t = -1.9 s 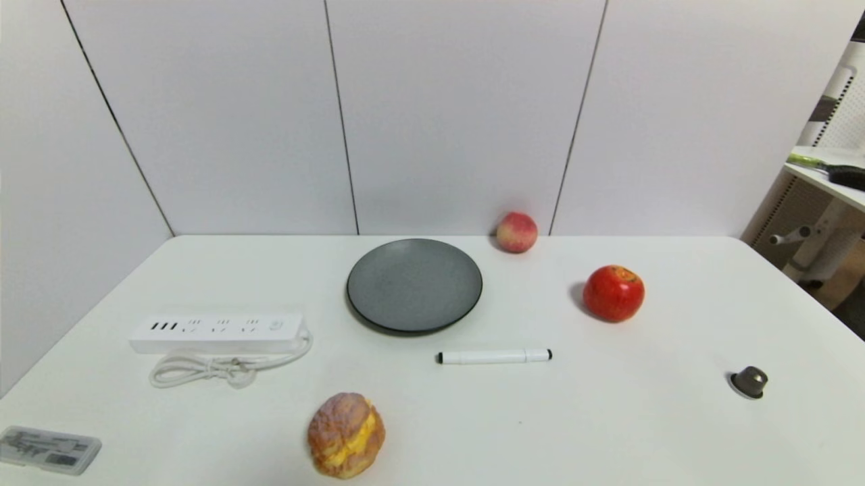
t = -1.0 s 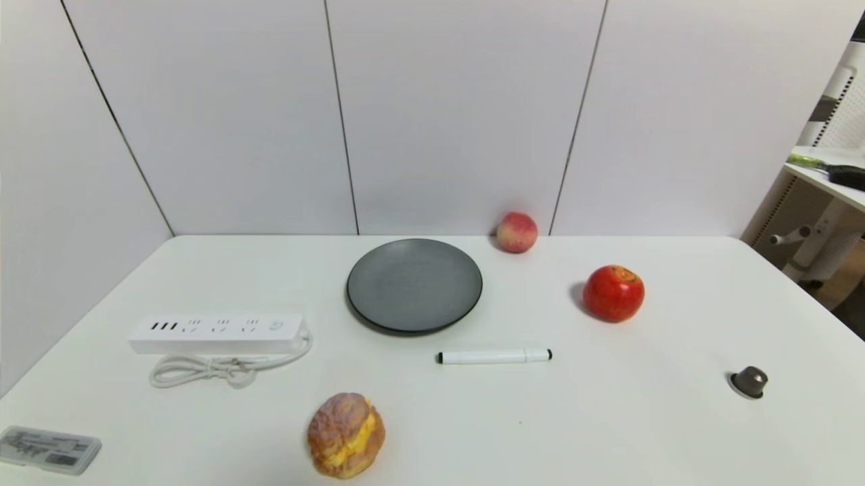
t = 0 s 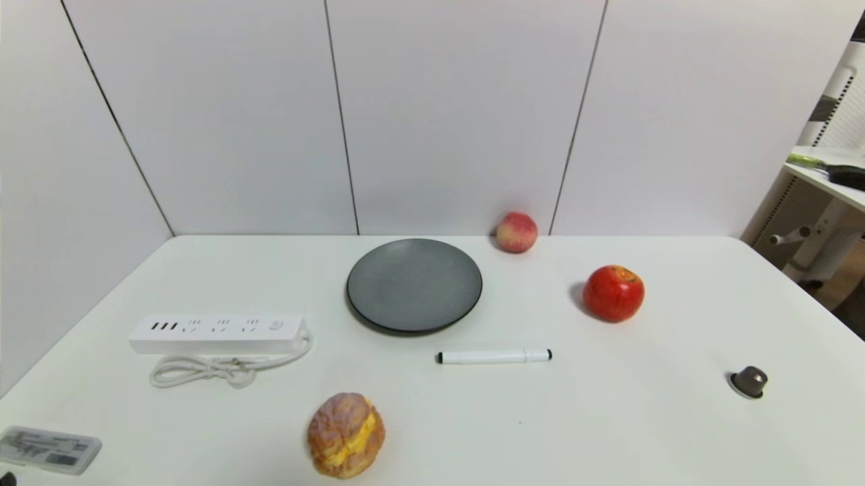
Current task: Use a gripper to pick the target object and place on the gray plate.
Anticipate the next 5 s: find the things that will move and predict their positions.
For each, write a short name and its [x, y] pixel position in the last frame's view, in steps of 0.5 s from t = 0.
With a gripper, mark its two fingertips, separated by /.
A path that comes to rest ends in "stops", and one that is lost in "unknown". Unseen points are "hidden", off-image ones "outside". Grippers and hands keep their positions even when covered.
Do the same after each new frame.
robot's left gripper: outside outside/[34, 360] [39, 264]/[95, 327] [117, 271]/[121, 337] [168, 283]/[151, 346] [187, 296]/[163, 357] [191, 302]/[166, 362] [195, 302]/[171, 361] [200, 305]/[176, 363] [208, 307]/[183, 364] [211, 312]/[187, 367]

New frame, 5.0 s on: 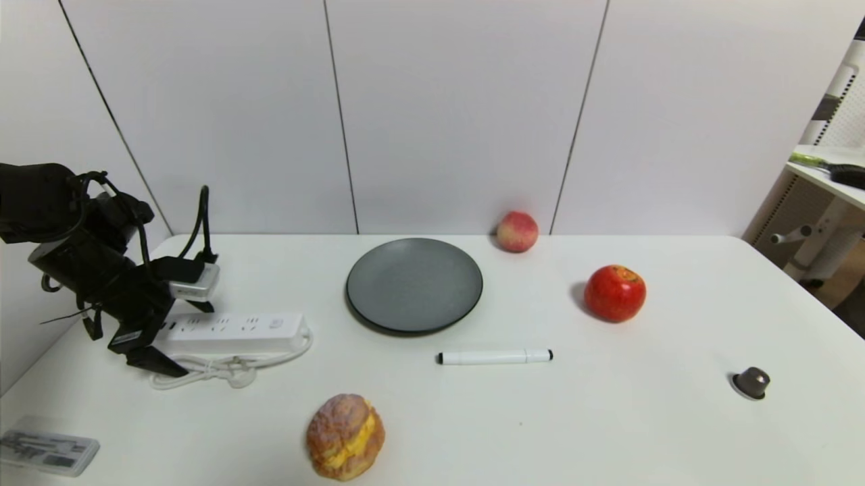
white power strip with cord: [220, 343] [222, 342] [224, 341] [226, 339] [225, 338] [245, 323] [290, 292] [335, 261] [376, 251] [398, 258] [407, 263]
robot's left gripper: [211, 312]/[187, 367] [213, 311]/[188, 367] [213, 311]/[189, 367] [208, 321]/[195, 353] [207, 321]/[194, 351] [205, 308]/[193, 338] [224, 278]/[214, 307] [296, 238]/[290, 266] [356, 235]/[353, 262] [378, 247]/[375, 273] [385, 249]/[382, 276]

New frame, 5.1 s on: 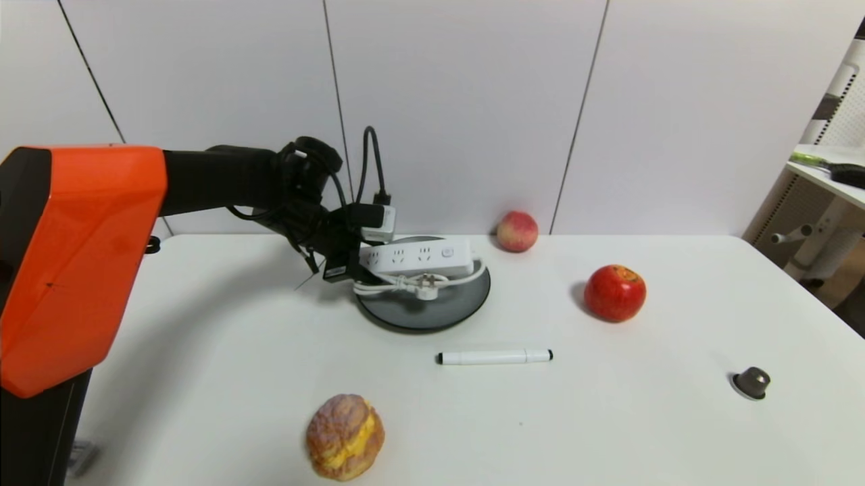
robot's left gripper: [385, 250]/[382, 276] [384, 248]/[380, 275] [383, 254]/[380, 280] [383, 255]/[379, 282] [384, 247]/[378, 289] [336, 215]/[327, 269] [168, 179]/[168, 260] [32, 294]/[80, 397] outside/[84, 482] outside outside

